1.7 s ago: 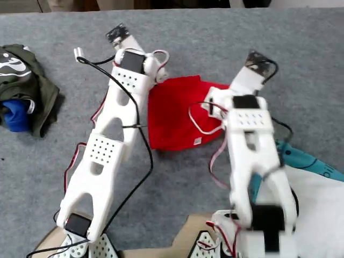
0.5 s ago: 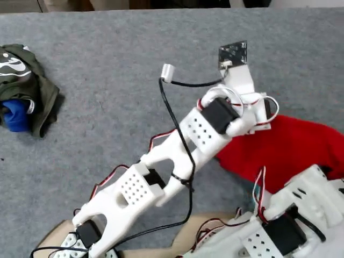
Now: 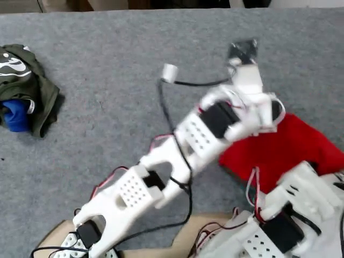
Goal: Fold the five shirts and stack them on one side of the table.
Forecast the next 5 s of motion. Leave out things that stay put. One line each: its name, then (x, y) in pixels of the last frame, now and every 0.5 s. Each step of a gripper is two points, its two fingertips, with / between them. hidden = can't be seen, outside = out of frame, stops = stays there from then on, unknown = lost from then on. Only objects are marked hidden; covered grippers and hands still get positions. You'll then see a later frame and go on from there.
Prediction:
red shirt: (279, 149) (229, 126) (190, 113) (175, 117) (169, 117) (161, 114) (153, 110) (146, 121) (139, 131) (134, 138) (133, 141)
left gripper: (254, 132)/(249, 133) (197, 101)/(192, 102) (155, 82)/(150, 83) (127, 85)/(121, 86) (103, 89)/(94, 90) outside outside outside outside outside outside
right gripper: (311, 162)/(317, 164) (263, 133)/(269, 135) (224, 117)/(229, 120) (209, 125)/(214, 127) (194, 129)/(199, 130) (156, 124)/(161, 123) (119, 119)/(123, 115) (108, 141)/(111, 136) (97, 162)/(99, 157) (101, 164)/(104, 159) (128, 136)/(132, 133)

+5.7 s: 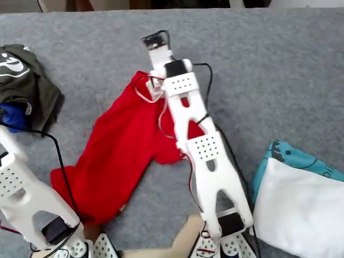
red shirt: (132, 145) (145, 125) (154, 112) (155, 109) (154, 107) (148, 106) (144, 106) stops
left gripper: outside outside (53, 110)/(46, 112) (92, 121)/(85, 122) (83, 137)/(77, 138) (62, 138)/(57, 140) (49, 134)/(44, 136) (52, 139)/(47, 141) (60, 143)/(54, 145) (60, 140)/(55, 142) (60, 139)/(55, 141)
right gripper: (166, 97)/(171, 96) (189, 81)/(194, 80) (205, 70)/(210, 70) (207, 73)/(213, 73) (207, 85)/(214, 85) (205, 96)/(213, 97) (207, 107)/(216, 105) (206, 118)/(218, 110) (208, 125)/(217, 111) (202, 130)/(210, 114) (199, 123)/(205, 113)

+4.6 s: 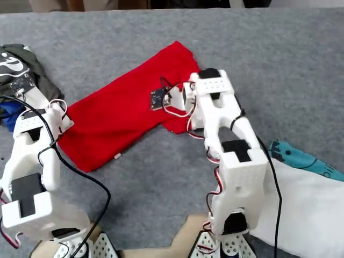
red shirt: (144, 106) (143, 106) (142, 106) (137, 106) (131, 107) (128, 107) stops
right gripper: (200, 131)/(209, 115) (199, 120)/(204, 113) (198, 111)/(201, 107) (191, 96)/(193, 92) (180, 80)/(181, 75) (167, 63)/(168, 55) (163, 60)/(161, 42) (183, 87)/(186, 80) (168, 95)/(170, 88) (162, 86)/(164, 79) (156, 77)/(159, 71)

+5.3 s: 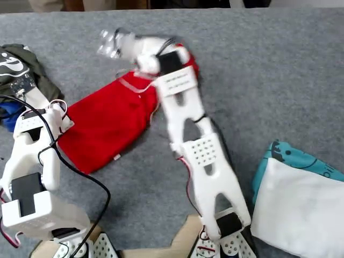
red shirt: (127, 107) (127, 107) (127, 107) (129, 107) (128, 107) (127, 106) (127, 106) (127, 106) (128, 105) (134, 102) (145, 94)
left gripper: (60, 139)/(55, 141) (60, 139)/(55, 141) (60, 139)/(55, 141) (70, 140)/(65, 142) (71, 138)/(66, 139) (68, 131)/(62, 132) (54, 146)/(44, 152) (74, 144)/(56, 161) (74, 144)/(65, 152) (81, 130)/(76, 131) (119, 108)/(115, 109)
right gripper: (153, 72)/(156, 66) (156, 91)/(159, 86) (161, 89)/(164, 84) (187, 88)/(192, 84) (203, 86)/(208, 83) (204, 79)/(210, 76) (226, 77)/(231, 75) (226, 80)/(231, 77) (226, 80)/(231, 77) (227, 79)/(232, 77) (232, 78)/(238, 76)

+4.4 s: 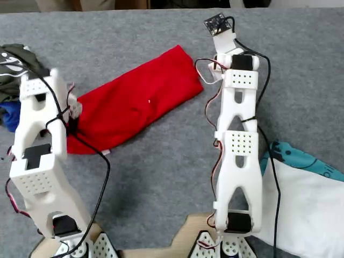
red shirt: (132, 103) (143, 96) (154, 88) (161, 83) (163, 83) (165, 83) stops
left gripper: (73, 134)/(69, 136) (112, 112)/(107, 113) (150, 90)/(146, 91) (175, 74)/(171, 75) (182, 70)/(175, 72) (177, 65)/(163, 72) (164, 63)/(147, 73) (168, 71)/(155, 78) (172, 79)/(162, 83) (157, 82)/(149, 85) (129, 82)/(122, 84)
right gripper: (226, 80)/(231, 77) (231, 78)/(237, 77) (237, 77)/(242, 76) (245, 77)/(250, 76) (253, 77)/(258, 77) (253, 77)/(258, 77) (252, 77)/(258, 77) (252, 77)/(257, 77) (251, 77)/(256, 77) (247, 77)/(252, 77) (241, 77)/(246, 76)

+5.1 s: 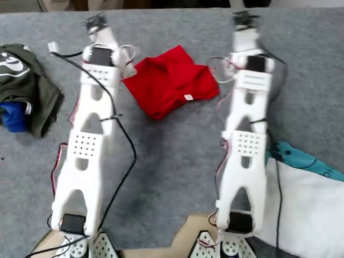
red shirt: (168, 83) (167, 83) (167, 83) (166, 83) (166, 83) (167, 83) (167, 83) (167, 82) (166, 80) (166, 77) (166, 77)
left gripper: (124, 82)/(116, 84) (77, 99)/(70, 100) (68, 102)/(61, 103) stops
right gripper: (240, 77)/(245, 76) (190, 91)/(195, 88) (180, 83)/(186, 80) (170, 96)/(176, 93) (173, 95)/(178, 92) (179, 89)/(184, 86) (180, 89)/(185, 85) (180, 81)/(185, 78) (175, 65)/(179, 61) (186, 58)/(190, 55) (203, 71)/(208, 68)

